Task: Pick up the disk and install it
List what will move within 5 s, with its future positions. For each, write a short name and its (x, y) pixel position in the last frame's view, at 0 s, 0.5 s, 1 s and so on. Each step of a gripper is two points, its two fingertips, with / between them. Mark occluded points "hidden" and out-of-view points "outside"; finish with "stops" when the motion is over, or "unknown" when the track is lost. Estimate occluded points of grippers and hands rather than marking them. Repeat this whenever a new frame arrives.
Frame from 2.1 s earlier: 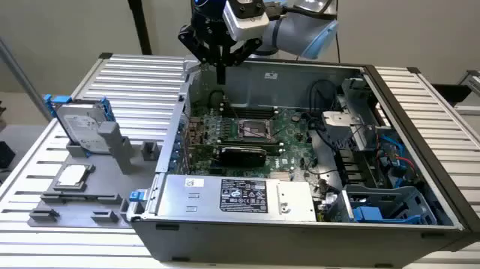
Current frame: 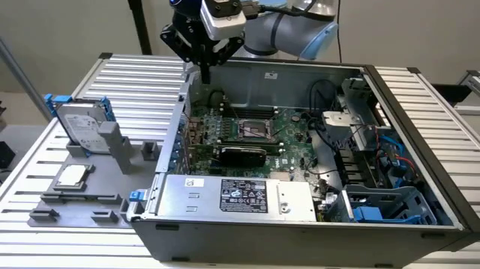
gripper: (211, 81)/(211, 81) (198, 80)/(198, 80) (185, 80)/(185, 80) (172, 79)/(172, 79) (160, 78)/(160, 78) (147, 77)/(147, 77) (135, 76)/(135, 76) (123, 76)/(123, 76) (111, 75)/(111, 75) (99, 75)/(99, 75) (87, 76)/(87, 76)

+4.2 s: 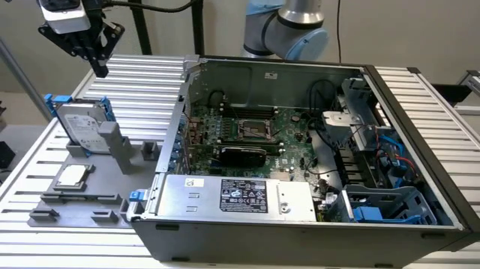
gripper: (106, 75)/(106, 75) (94, 76)/(94, 76) (82, 77)/(82, 77) (70, 79)/(70, 79) (58, 80)/(58, 80) (52, 81)/(52, 81) (52, 81)/(52, 81) (52, 81)/(52, 81) (52, 81)/(52, 81) (57, 81)/(57, 81) (57, 82)/(57, 82)

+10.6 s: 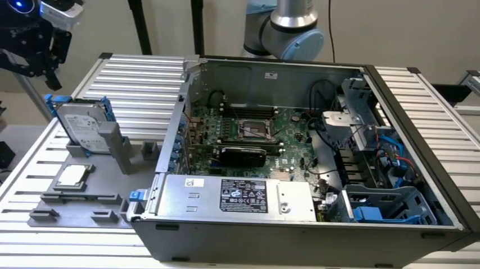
gripper: (56, 87)/(56, 87) (56, 88)/(56, 88) (57, 89)/(57, 89) (57, 90)/(57, 90) (58, 91)/(58, 91) (58, 92)/(58, 92) (67, 73)/(42, 100) (68, 73)/(42, 100) (69, 76)/(44, 103) (71, 79)/(46, 106) (73, 83)/(49, 110)

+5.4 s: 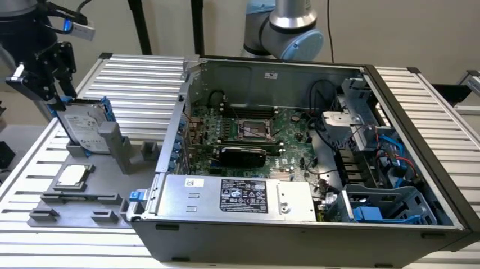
gripper: (74, 85)/(51, 113) (76, 89)/(54, 116) (78, 92)/(56, 120) (79, 96)/(57, 123) (79, 97)/(58, 125) (79, 97)/(58, 125) (79, 97)/(58, 125) (80, 98)/(60, 125) (80, 98)/(60, 125) (79, 98)/(59, 125) (72, 116)/(72, 116)

